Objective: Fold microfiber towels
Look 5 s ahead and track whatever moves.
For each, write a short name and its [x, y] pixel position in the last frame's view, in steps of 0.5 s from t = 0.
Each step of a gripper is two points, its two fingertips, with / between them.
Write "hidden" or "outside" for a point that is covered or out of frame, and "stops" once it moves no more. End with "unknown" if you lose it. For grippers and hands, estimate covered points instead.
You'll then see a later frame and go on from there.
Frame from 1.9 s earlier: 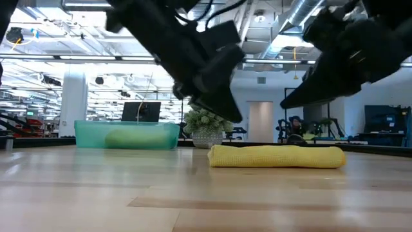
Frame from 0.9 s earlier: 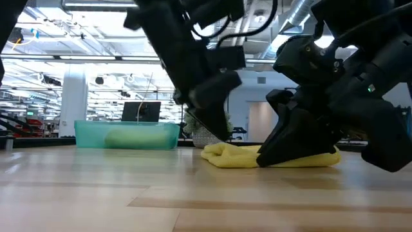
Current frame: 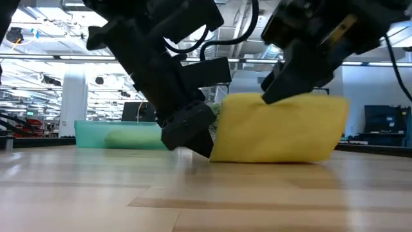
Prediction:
yellow microfiber towel: [278, 128] [270, 144] [267, 130] [265, 127] [263, 131] [261, 136] [258, 140] [260, 143] [260, 144] [261, 145] [245, 146]
robot's left gripper: [211, 159]/[212, 162] [196, 132]/[196, 135] [197, 158]/[198, 161] [205, 157]/[206, 160] [205, 157]/[206, 160] [205, 156]/[206, 159] [205, 157]/[206, 159] [205, 157]/[206, 160] [205, 156]/[206, 159] [205, 156]/[206, 158] [176, 124]/[177, 126]
robot's right gripper: [265, 101]/[264, 102] [254, 135]/[253, 137] [247, 113]/[246, 114] [245, 98]/[244, 100] [239, 114]/[238, 116] [236, 120]/[235, 121] [235, 117]/[231, 126] [253, 94]/[250, 100] [251, 153]/[251, 154] [242, 109]/[239, 117] [235, 144]/[228, 153]

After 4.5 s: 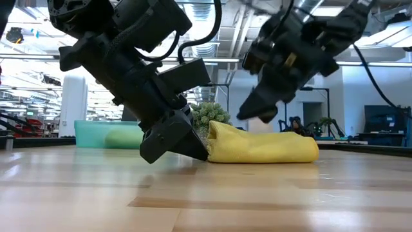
yellow microfiber towel: [261, 145] [245, 146] [230, 146] [223, 147] [221, 149] [200, 134] [164, 69] [149, 97] [147, 126] [150, 131] [150, 130]
robot's left gripper: [205, 156]/[206, 158] [176, 124]/[177, 126] [184, 96]/[186, 97] [204, 127]/[217, 124] [206, 167]/[216, 168] [191, 162]/[191, 162] [164, 63]/[164, 63] [147, 92]/[147, 93] [152, 130]/[152, 130] [154, 134]/[154, 134] [146, 118]/[145, 117]
robot's right gripper: [242, 109]/[239, 117] [235, 144]/[228, 153] [207, 128]/[200, 142] [253, 92]/[246, 108] [303, 72]/[282, 94] [310, 66]/[286, 92] [313, 74]/[289, 96] [305, 83]/[283, 100] [275, 106]/[266, 111] [272, 118]/[266, 121] [274, 118]/[267, 122]

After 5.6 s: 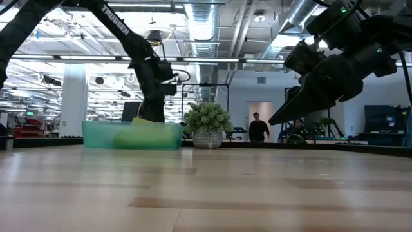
robot's left gripper: [163, 123]/[163, 123] [160, 132]/[160, 132] [160, 102]/[160, 102] [174, 61]/[174, 61] [165, 45]/[165, 45] [165, 27]/[165, 27] [166, 28]/[167, 28] [146, 58]/[146, 58] [146, 58]/[146, 58] [153, 57]/[153, 57] [162, 51]/[162, 51]
robot's right gripper: [277, 118]/[269, 123] [277, 118]/[269, 123] [283, 95]/[280, 103] [320, 15]/[303, 36] outside/[314, 26] [338, 19]/[319, 44] stops

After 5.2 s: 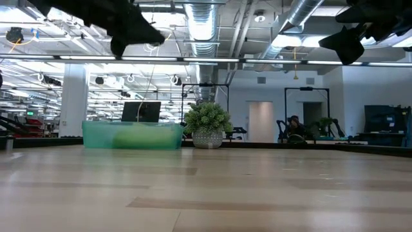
green microfiber towel: hidden hidden hidden hidden hidden hidden hidden hidden [407, 164] [381, 159] [349, 152]
robot's left gripper: [165, 41]/[165, 41] outside [158, 3]/[158, 3] [174, 13]/[174, 13] [177, 11]/[177, 11] [182, 13]/[182, 13] [184, 13]/[184, 13] [185, 12]/[185, 12] [185, 11]/[185, 11] [185, 8]/[185, 8] [184, 1]/[184, 1]
robot's right gripper: [338, 19]/[319, 44] [338, 19]/[319, 44] [338, 19]/[319, 44] [325, 33]/[314, 53] [307, 10]/[299, 36] [338, 65]/[333, 83] [327, 105]/[325, 119] outside outside [330, 20]/[329, 21] outside/[411, 107]

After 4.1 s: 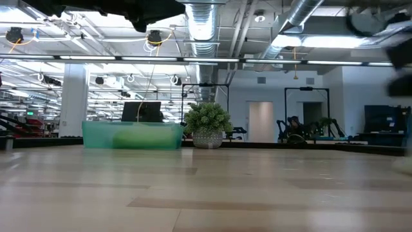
green microfiber towel: [407, 164] [375, 157] [342, 151] [310, 145] [310, 145] [266, 109] [282, 102] [303, 103] [303, 102] [292, 99] [266, 97]
robot's left gripper: [186, 9]/[186, 9] [185, 8]/[185, 7] [183, 1]/[183, 1] [182, 114]/[182, 114] [212, 122]/[212, 122] [218, 47]/[218, 47] [229, 58]/[230, 56] [244, 123]/[249, 127] [262, 134]/[267, 140] [248, 135]/[248, 136] [212, 58]/[212, 58]
robot's right gripper: outside [335, 41]/[334, 42] outside/[396, 94] [292, 127]/[294, 127] [293, 154]/[293, 153] [268, 31]/[268, 32] outside outside outside outside outside

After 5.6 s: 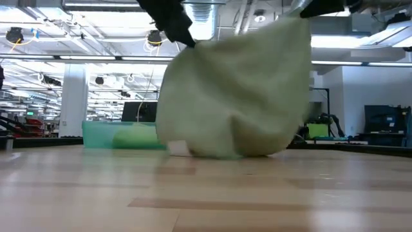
green microfiber towel: [234, 95] [249, 128] [247, 158] [241, 164] [217, 169] [196, 142] [183, 146] [201, 172] [206, 176] stops
robot's left gripper: [195, 45]/[195, 45] [170, 73]/[170, 73] [103, 158]/[95, 157] [131, 107]/[127, 108] [116, 168]/[116, 169] [99, 28]/[99, 28] [7, 27]/[5, 26] [68, 40]/[46, 32] [111, 147]/[113, 150] [186, 84]/[186, 84] [244, 107]/[244, 107]
robot's right gripper: [302, 15]/[302, 15] [340, 68]/[339, 69] outside outside/[379, 140] [362, 176]/[356, 176] [386, 146]/[379, 150] [359, 142]/[353, 144] [361, 175]/[355, 173] [376, 171]/[367, 171] [378, 170]/[368, 169] [394, 170]/[383, 171]

